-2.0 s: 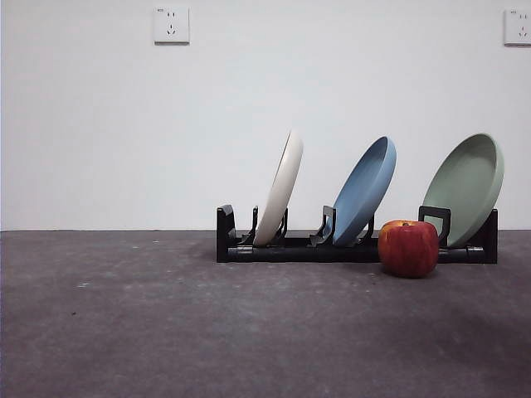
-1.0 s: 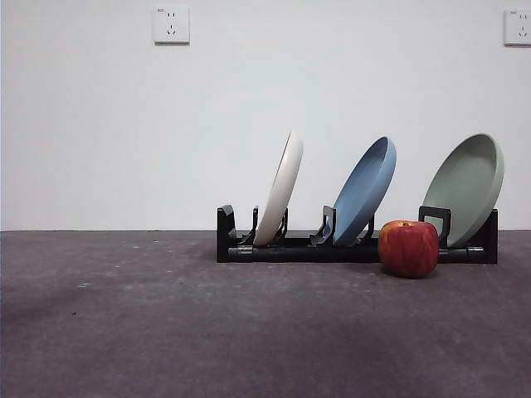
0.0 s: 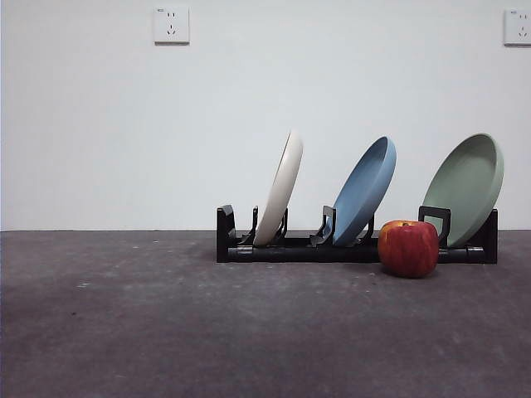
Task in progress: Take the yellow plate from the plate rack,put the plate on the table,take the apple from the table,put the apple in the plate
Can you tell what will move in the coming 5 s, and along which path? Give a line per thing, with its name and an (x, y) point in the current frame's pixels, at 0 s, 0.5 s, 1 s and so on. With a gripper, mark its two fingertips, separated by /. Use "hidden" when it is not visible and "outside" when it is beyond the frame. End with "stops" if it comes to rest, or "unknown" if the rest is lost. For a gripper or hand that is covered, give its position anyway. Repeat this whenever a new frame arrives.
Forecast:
pale cream plate: (278, 188) (278, 188) (278, 188) (278, 188) (278, 188) (279, 186) (266, 76) (254, 76) (299, 204) (298, 281) (302, 293)
left gripper: outside outside (222, 36)/(264, 0) (257, 129)/(304, 106) (280, 162)/(311, 152) (295, 149)/(304, 149) (283, 21)/(291, 22) (293, 38)/(299, 43) (348, 195)/(354, 203) (338, 296)/(347, 314) (328, 251)/(360, 280)

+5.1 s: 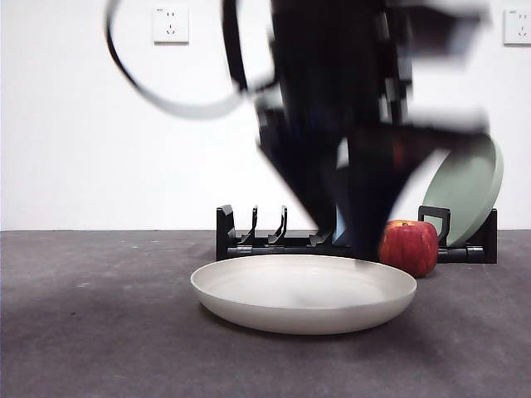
red apple: (408, 248) (408, 248) (408, 248) (408, 248) (407, 248) (368, 173) (313, 250) (307, 267) (303, 266) stops
right gripper: outside (445, 73)/(519, 111) (399, 183)/(471, 195) (374, 244)/(442, 244) (379, 247)/(436, 245) (337, 170)/(399, 172) (279, 251)/(347, 243) (271, 272)/(345, 264) (285, 233)/(366, 239) (369, 97)/(449, 141) (445, 0)/(520, 80)

